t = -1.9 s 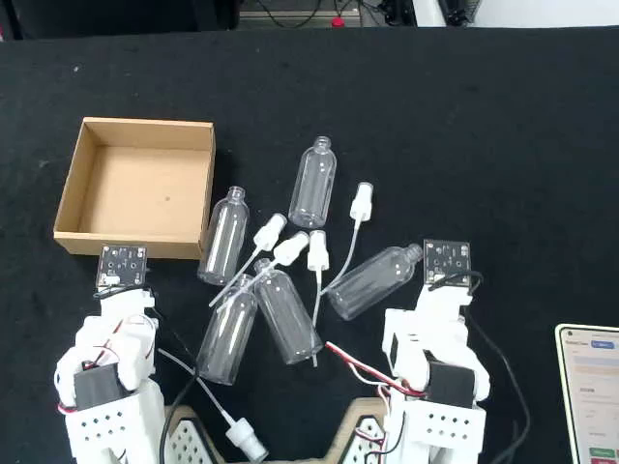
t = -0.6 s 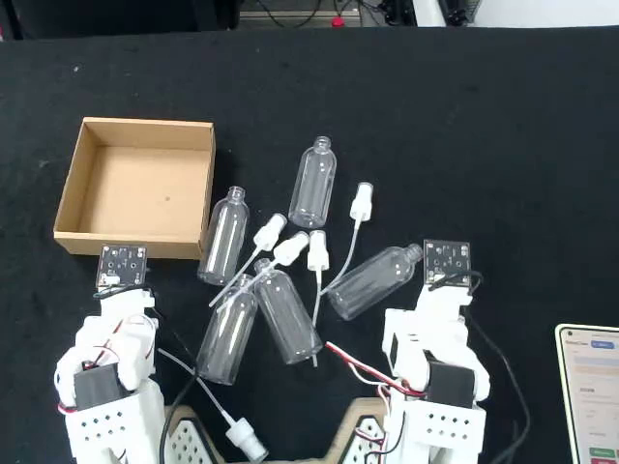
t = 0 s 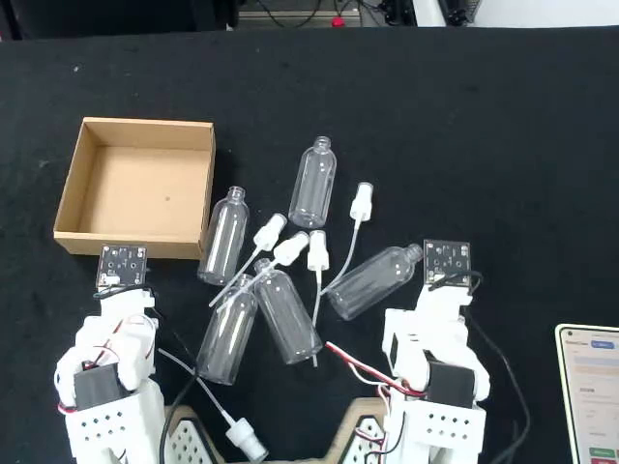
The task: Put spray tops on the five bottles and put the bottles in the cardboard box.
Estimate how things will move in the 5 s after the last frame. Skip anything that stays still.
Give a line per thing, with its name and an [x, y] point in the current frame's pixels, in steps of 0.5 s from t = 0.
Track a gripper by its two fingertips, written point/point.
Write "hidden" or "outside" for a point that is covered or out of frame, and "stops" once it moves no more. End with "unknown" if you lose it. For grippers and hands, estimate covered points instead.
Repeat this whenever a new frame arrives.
clear plastic bottle: [227, 332] [227, 332] [227, 332] [227, 332] [227, 332] [227, 332] [227, 332] [227, 331] [225, 328] [224, 324] [183, 315]
white spray top with tube: [273, 264] [273, 264] [273, 264] [273, 264] [273, 264] [273, 264] [273, 264] [273, 264] [274, 264] [285, 269] [287, 270]
left gripper: [133, 273]/[143, 273] [133, 273]/[143, 273] [133, 272]/[143, 272] [133, 272]/[143, 272] [78, 256]/[110, 257] [50, 261]/[102, 263] [113, 287]/[171, 303] [194, 306]/[243, 330] [202, 321]/[246, 340] [206, 314]/[248, 339] [160, 305]/[199, 328]
right gripper: [429, 269]/[439, 269] [429, 269]/[439, 269] [428, 264]/[437, 264] [425, 256]/[435, 256] [436, 224]/[446, 224] [443, 212]/[455, 210] [424, 220]/[436, 219] [413, 246]/[424, 243] stops

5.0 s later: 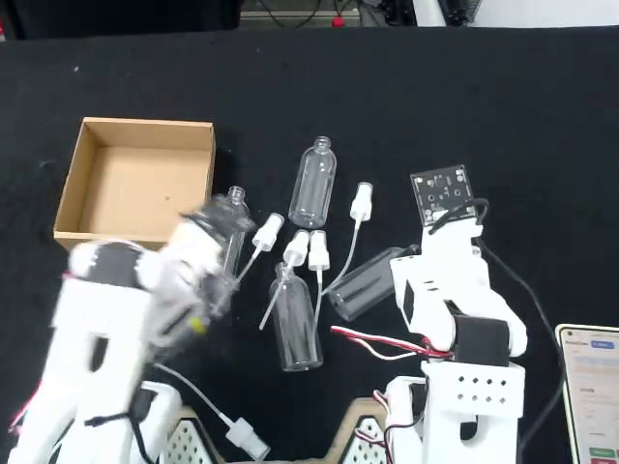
clear plastic bottle: [188, 314] [120, 326] [52, 338] [33, 339] [28, 338] [27, 336] [26, 336] [25, 336] [16, 327] [4, 317] [31, 314]
left gripper: [164, 304]/[203, 328] [99, 319]/[140, 335] [34, 335]/[76, 343] [12, 330]/[55, 336] [6, 325]/[50, 331] [9, 325]/[56, 331] [11, 328]/[58, 335] [16, 333]/[66, 344] [10, 324]/[51, 336] [0, 311]/[31, 323] [18, 302]/[61, 305]
right gripper: [413, 246]/[424, 243] [368, 249]/[378, 245] [323, 253]/[332, 247] [313, 261]/[321, 255] [311, 267]/[320, 261] [311, 267]/[320, 261] [311, 267]/[320, 261] [311, 269]/[320, 263] [319, 261]/[328, 255] [329, 249]/[339, 245] [300, 268]/[315, 258]

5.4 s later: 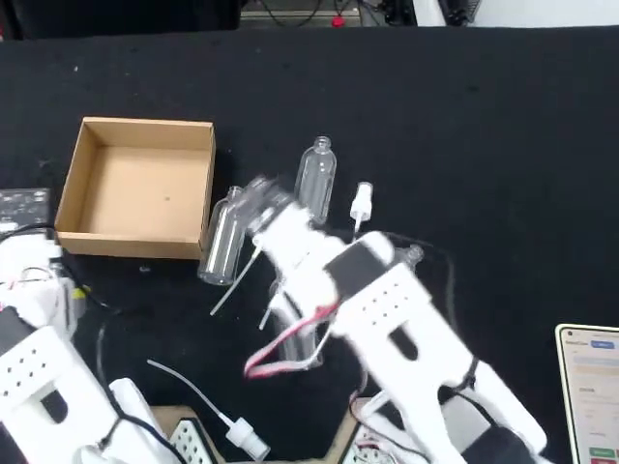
white spray top with tube: [224, 418] hidden hidden hidden [256, 400] [276, 348] [259, 338] [265, 336] stops
right gripper: [278, 282]/[296, 269] [253, 358]/[268, 339] [228, 433]/[240, 410] [233, 431]/[237, 421] [242, 391]/[247, 382] [277, 315]/[283, 308] [267, 305]/[274, 297] [273, 374]/[255, 354] [276, 378]/[253, 359] [274, 379]/[252, 364] [278, 378]/[260, 364]

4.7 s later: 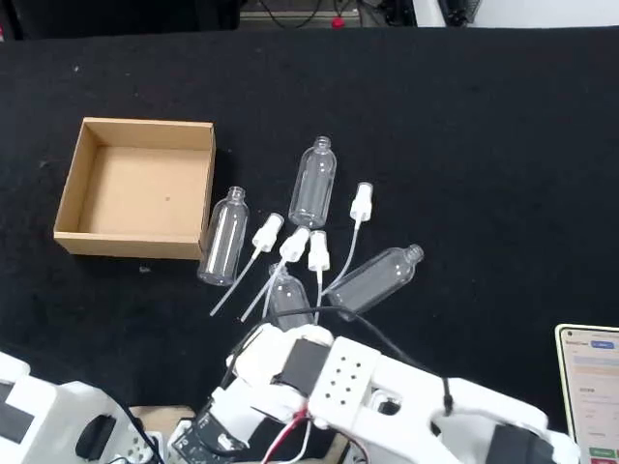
clear plastic bottle: hidden hidden hidden hidden hidden hidden hidden [3, 294] [108, 240] [192, 209] [235, 227]
clear plastic bottle: [294, 319] [295, 319] [330, 331] [330, 339] stops
clear plastic bottle: [373, 281] [373, 281] [396, 289] [398, 288] [396, 287] [396, 287] [396, 287] hidden [396, 287] stops
white spray top with tube: [263, 340] [270, 338] [288, 334] [271, 310] [268, 311] [267, 310] hidden [271, 157] [321, 85] [317, 58] [305, 58]
white spray top with tube: [280, 265] [276, 262] [272, 267] [272, 267] [270, 264] [268, 261] [270, 265] stops
white spray top with tube: [319, 280] [319, 280] [346, 280] [358, 278] stops
left gripper: outside outside outside outside outside outside outside [0, 266]/[19, 257] [78, 195]/[134, 193] [169, 176]/[222, 176] [214, 197]/[265, 204]
right gripper: [272, 379]/[252, 365] [281, 377]/[265, 363] [280, 363]/[270, 346] [248, 334]/[246, 314] [244, 332]/[242, 312] [244, 331]/[240, 311] [227, 310]/[226, 290] [226, 169]/[247, 148] [294, 43]/[333, 35] [304, 3]/[345, 3] [304, 9]/[341, 18]

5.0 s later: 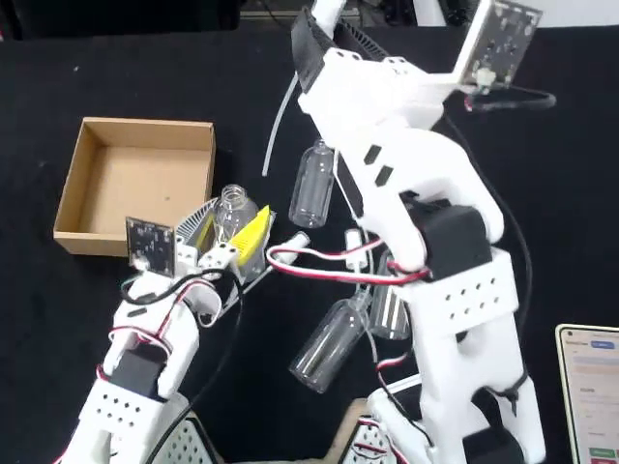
white spray top with tube: [305, 58] [279, 65] [265, 82] [241, 110] [239, 116] [236, 142] [237, 165] [235, 195] [237, 196] [240, 201] [234, 201]
right gripper: [304, 10]/[340, 19] [273, 22]/[313, 25] [256, 43]/[299, 42] [225, 72]/[264, 66] [220, 80]/[259, 71] [214, 108]/[249, 98] [216, 137]/[249, 126] [213, 177]/[245, 160] [215, 174]/[245, 162] [216, 179]/[248, 167] [211, 188]/[240, 167]

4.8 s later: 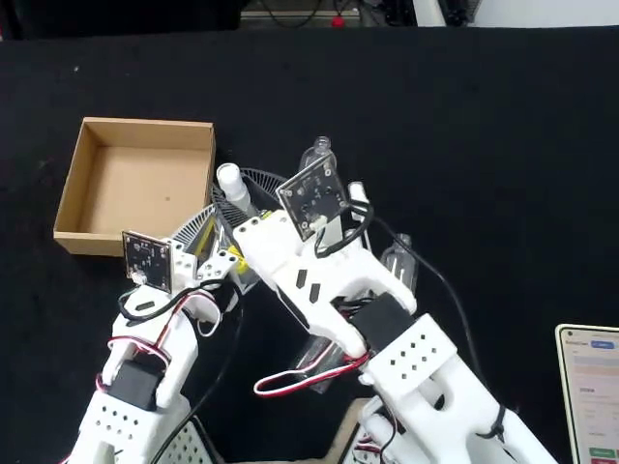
clear plastic bottle: [240, 235] [239, 233] [237, 232] [238, 233] [237, 234] [237, 236] [237, 238] [149, 199] [110, 154] [105, 128] [103, 133]
white spray top with tube: [236, 203] [231, 198] [228, 198] [228, 200] [229, 202] [230, 203] [230, 205] [129, 174] [93, 124] [97, 93] [96, 101]
left gripper: [217, 204]/[269, 213] [215, 202]/[267, 210] [216, 201]/[268, 211] [216, 201]/[269, 211] [217, 202]/[270, 213] [217, 204]/[270, 214] [217, 206]/[270, 216] [112, 175]/[172, 166] [74, 126]/[134, 115] [77, 96]/[132, 90] [76, 106]/[125, 98]
right gripper: [213, 185]/[242, 169] [209, 191]/[239, 165] [214, 145]/[230, 134] [204, 142]/[219, 129] [213, 161]/[227, 150] [239, 163]/[252, 152] [268, 160]/[280, 148] [300, 193]/[312, 186] [314, 208]/[325, 204] stops

